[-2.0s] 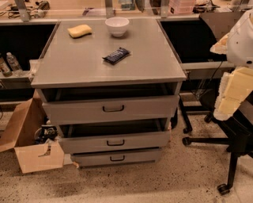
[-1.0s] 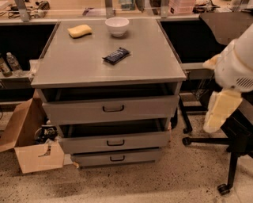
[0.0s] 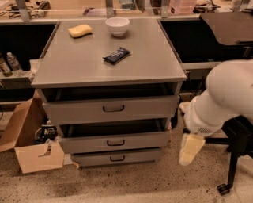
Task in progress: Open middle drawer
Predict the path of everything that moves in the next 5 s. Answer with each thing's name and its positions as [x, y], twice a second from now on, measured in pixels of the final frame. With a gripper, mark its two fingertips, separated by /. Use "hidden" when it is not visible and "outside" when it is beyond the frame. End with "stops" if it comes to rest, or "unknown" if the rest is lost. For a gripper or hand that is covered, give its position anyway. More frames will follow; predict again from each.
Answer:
gray drawer with black handle: [115, 136] [115, 136] [115, 136] [115, 136] [115, 136] [115, 136] [115, 136] [115, 136] [115, 140] [115, 144] [115, 144]
robot gripper: [180, 105]/[183, 163] [163, 127]/[168, 177] [154, 135]/[160, 182] [149, 135]/[156, 180] [145, 131]/[153, 171] [141, 127]/[150, 163] [141, 130]/[148, 163] [140, 132]/[144, 155] [140, 136]/[143, 153] [138, 136]/[144, 160] [136, 135]/[146, 169]

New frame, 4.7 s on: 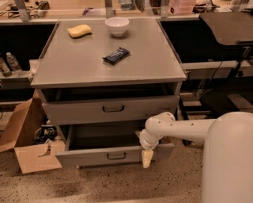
gray drawer with black handle: [115, 144] [115, 144] [115, 145] [115, 147] [115, 151] [115, 152] [115, 153] stops
robot gripper: [136, 132]/[146, 167] [136, 136]/[146, 170] [136, 141]/[145, 172] [137, 148]/[143, 172] [137, 156]/[141, 170] [137, 158]/[141, 172] [137, 160]/[141, 174] [137, 161]/[140, 175] [137, 161]/[140, 175] [137, 161]/[140, 175] [136, 160]/[144, 184]

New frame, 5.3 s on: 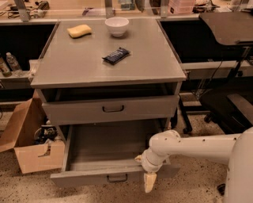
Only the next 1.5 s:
robot gripper: [135, 159]/[147, 192] [135, 162]/[145, 198] [136, 168]/[142, 195] [136, 171]/[141, 193]

